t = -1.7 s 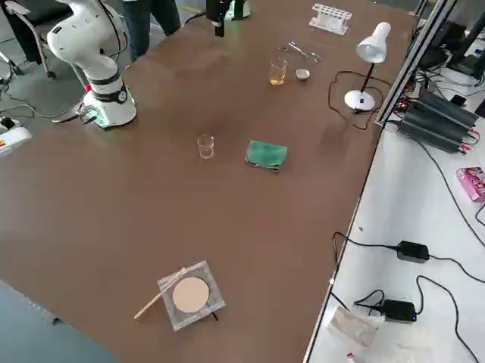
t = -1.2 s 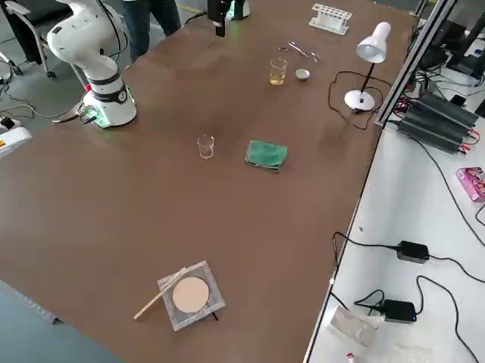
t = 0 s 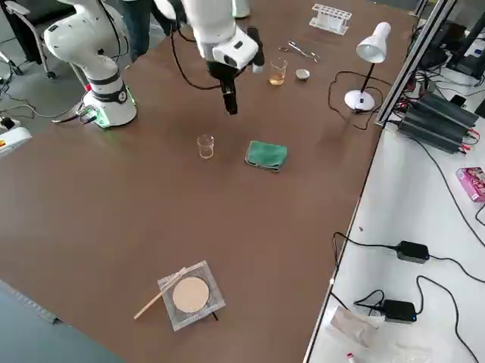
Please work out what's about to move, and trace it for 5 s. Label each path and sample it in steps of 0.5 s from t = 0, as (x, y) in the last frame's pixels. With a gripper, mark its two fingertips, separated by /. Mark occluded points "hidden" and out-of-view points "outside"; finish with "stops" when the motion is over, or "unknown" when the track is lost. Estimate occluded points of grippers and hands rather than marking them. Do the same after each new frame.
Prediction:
robot's left gripper: outside outside outside outside outside/(349, 0) (332, 1)/(345, 5) (330, 3)/(341, 7) (331, 4)/(340, 7) stops
robot's right gripper: (234, 112)/(230, 88) (225, 145)/(215, 121) (218, 162)/(203, 143) (215, 154)/(195, 141) (209, 158)/(188, 148) (205, 157)/(184, 147) (206, 161)/(185, 151) (210, 161)/(189, 151) (212, 155)/(192, 145) (212, 152)/(192, 143) (214, 150)/(194, 140)

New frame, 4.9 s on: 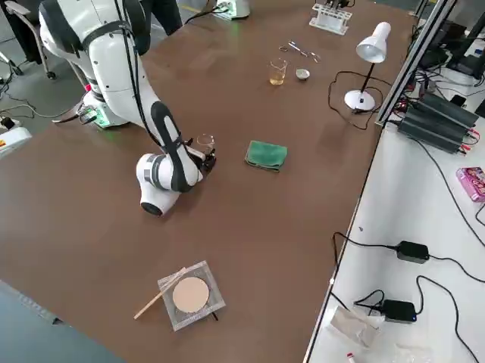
clear glass beaker: (205, 147) (205, 147) (205, 147) (205, 147) (206, 147) (208, 147) (209, 147) (211, 146) (213, 145) (223, 137) (238, 124)
robot's left gripper: (332, 5)/(337, 6) (333, 5)/(336, 6) (334, 3)/(337, 4) (334, 0)/(337, 1) outside outside outside outside outside outside outside
robot's right gripper: (214, 150)/(193, 141) (217, 149)/(197, 139) (219, 148)/(199, 138) (220, 148)/(200, 139) (221, 149)/(201, 140) (222, 149)/(202, 141) (220, 147)/(206, 141) (219, 146)/(209, 142) (220, 145)/(212, 142) (232, 136)/(224, 133) (246, 121)/(238, 118)

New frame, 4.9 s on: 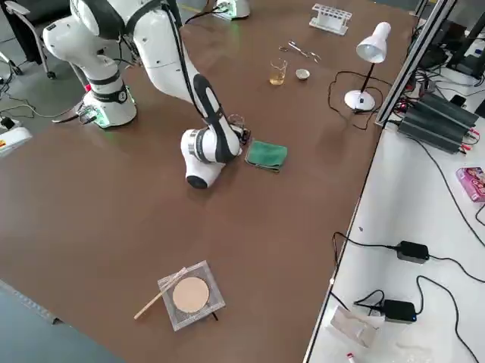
clear glass beaker: (235, 127) (249, 113) (263, 100) (265, 97) (265, 99) (264, 101) stops
thin clear dropper: hidden hidden hidden hidden (327, 20) (319, 25) (309, 33) (306, 37) (302, 42) (298, 46) (294, 49)
robot's left gripper: outside outside outside outside (327, 6)/(330, 8) (316, 19)/(320, 21) (307, 27)/(310, 29) (305, 32)/(308, 35) (301, 38)/(305, 40) (296, 41)/(300, 44) (293, 46)/(297, 48)
robot's right gripper: (243, 124)/(235, 121) (259, 109)/(251, 105) (270, 99)/(263, 94) (273, 95)/(266, 91) (271, 98)/(264, 94) (270, 100)/(263, 96) stops

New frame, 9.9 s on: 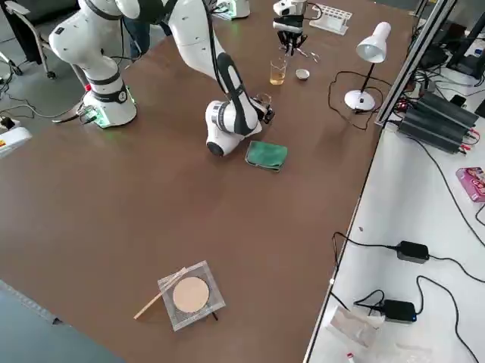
clear glass beaker: (262, 104) (262, 104) (262, 104) (262, 104) (262, 104) (263, 103) (264, 102) (267, 95) (272, 80) (277, 66) (278, 57)
thin clear dropper: (286, 55) (286, 55) (286, 54) (285, 53) (285, 53) (299, 41) (317, 27) (328, 18) (330, 16) stops
robot's left gripper: (288, 53)/(292, 54) (286, 52)/(290, 53) (287, 51)/(291, 52) (286, 49)/(290, 50) (286, 49)/(290, 50) (293, 48)/(297, 49) (311, 34)/(315, 35) (332, 12)/(335, 13) outside outside outside
robot's right gripper: (269, 104)/(263, 100) (269, 104)/(263, 100) (269, 104)/(263, 100) (269, 104)/(263, 100) (269, 104)/(263, 100) (269, 104)/(263, 100) (269, 104)/(263, 99) (273, 94)/(266, 89) (282, 77)/(276, 72) (284, 65)/(279, 59) (287, 55)/(282, 49)

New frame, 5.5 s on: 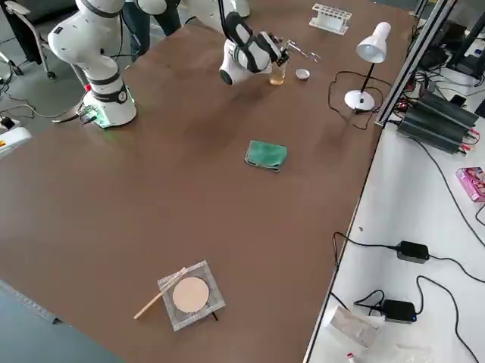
clear glass beaker: (278, 48) (277, 46) (276, 43) (274, 40) stops
robot's left gripper: outside outside outside outside outside outside outside outside outside outside/(337, 1) (333, 1)/(336, 2)
robot's right gripper: (287, 47)/(282, 40) (285, 43)/(280, 36) (283, 41)/(279, 33) (282, 40)/(278, 32) stops

